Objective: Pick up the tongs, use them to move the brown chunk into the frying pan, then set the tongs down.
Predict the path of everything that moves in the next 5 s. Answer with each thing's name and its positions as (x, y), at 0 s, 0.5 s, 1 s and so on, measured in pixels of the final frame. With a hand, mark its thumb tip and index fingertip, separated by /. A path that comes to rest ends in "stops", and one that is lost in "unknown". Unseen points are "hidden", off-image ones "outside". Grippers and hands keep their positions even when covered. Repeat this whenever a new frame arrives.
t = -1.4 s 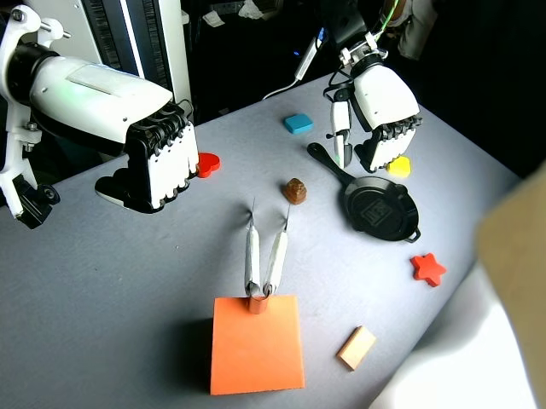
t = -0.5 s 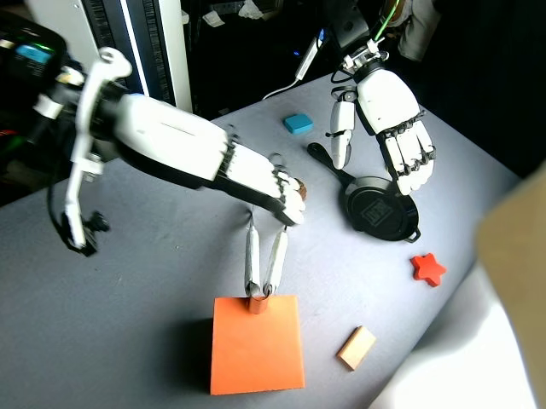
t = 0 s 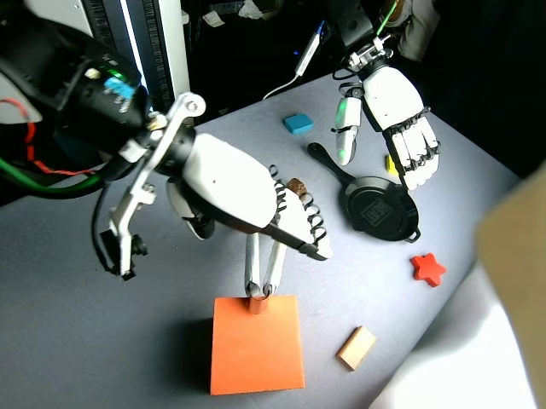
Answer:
metal tongs: (265, 261) (265, 261) (265, 261) (265, 261) (265, 261) (265, 261) (265, 260) (264, 259) (263, 256) (260, 241) (270, 217)
left robot hand: (205, 235)/(313, 235) (214, 244)/(313, 243) (222, 254)/(314, 250) (229, 262)/(313, 258) (231, 268)/(312, 264) (233, 274)/(311, 271) (236, 274)/(302, 273) (240, 273)/(292, 274) (242, 273)/(284, 273) (239, 264)/(278, 268) (245, 245)/(290, 256)
right robot hand: (343, 164)/(410, 188) (342, 165)/(409, 190) (340, 166)/(408, 192) (339, 167)/(407, 193) (338, 168)/(406, 194) (337, 169)/(405, 196) (339, 169)/(406, 196) (340, 169)/(408, 196) (344, 170)/(411, 196) (352, 169)/(418, 192) (356, 171)/(420, 192)

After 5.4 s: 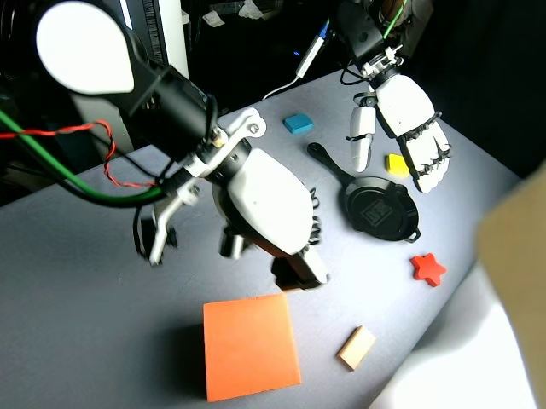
metal tongs: (262, 217) (256, 207) (254, 202) (264, 193) (269, 188) (270, 189) (265, 193) (264, 204) (268, 198) stops
left robot hand: (241, 235)/(286, 251) (236, 213)/(267, 242) (235, 207)/(261, 236) (244, 198)/(271, 225) (250, 193)/(277, 219) (251, 193)/(278, 218) (247, 197)/(274, 223) (244, 208)/(272, 235) (250, 202)/(274, 230) (250, 201)/(270, 228) (248, 203)/(264, 227)
right robot hand: (360, 170)/(424, 192) (364, 170)/(429, 190) (366, 170)/(431, 190) (371, 171)/(437, 189) stops

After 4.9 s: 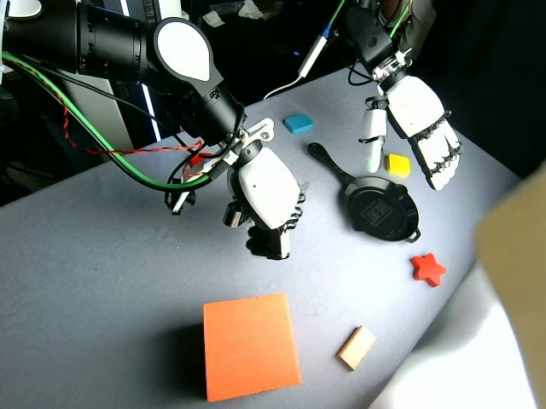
metal tongs: (265, 199) (265, 199) (265, 200) (292, 211) (325, 224) (353, 234) (333, 226) (303, 216) (287, 222) (282, 228) (282, 229)
left robot hand: (248, 202)/(264, 228) (245, 205)/(264, 227) (242, 207)/(264, 227) (269, 219)/(294, 236) (303, 234)/(330, 248) (331, 244)/(360, 256) (310, 235)/(342, 251) (277, 225)/(316, 247) (263, 225)/(310, 246) (253, 231)/(306, 239) (211, 222)/(263, 225)
right robot hand: (372, 171)/(437, 189) (371, 171)/(436, 189) (370, 171)/(435, 189) (381, 172)/(445, 187) (394, 172)/(457, 185) (405, 172)/(467, 183) (401, 172)/(465, 184) (394, 173)/(461, 187) (361, 172)/(426, 198) (335, 169)/(400, 201) (322, 165)/(370, 189)

